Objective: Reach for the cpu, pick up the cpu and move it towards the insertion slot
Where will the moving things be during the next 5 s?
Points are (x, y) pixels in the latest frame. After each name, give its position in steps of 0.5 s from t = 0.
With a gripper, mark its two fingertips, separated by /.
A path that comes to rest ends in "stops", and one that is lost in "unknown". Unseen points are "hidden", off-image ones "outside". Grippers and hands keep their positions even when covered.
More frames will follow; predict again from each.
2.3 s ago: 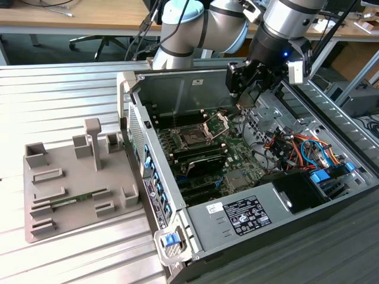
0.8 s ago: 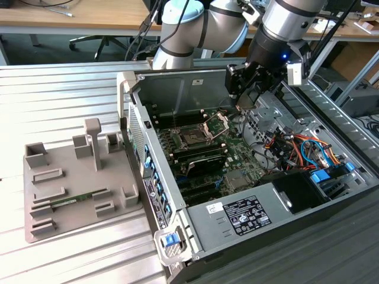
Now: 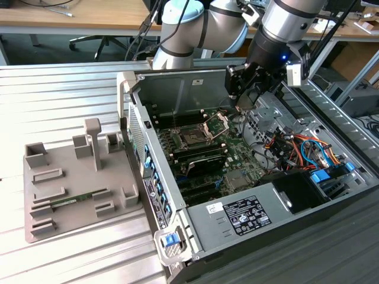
square CPU chip: (245, 104) (245, 104) (244, 105) (244, 105) (243, 105) (242, 105) (241, 105) (240, 106) (239, 106) stops
gripper: (249, 102)/(233, 104) (249, 103)/(233, 105) (249, 103)/(232, 105) (249, 103)/(232, 105) (248, 103)/(232, 105) (247, 103)/(231, 105) (246, 104)/(230, 106) (246, 104)/(229, 106) (246, 104)/(229, 106) (244, 105)/(227, 107) (242, 105)/(225, 107)

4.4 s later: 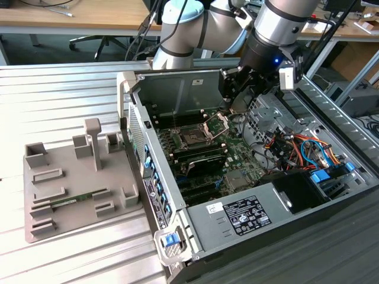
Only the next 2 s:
gripper: (244, 105)/(227, 107) (242, 105)/(225, 107) (240, 106)/(223, 108) (238, 106)/(221, 108) (237, 106)/(220, 109)

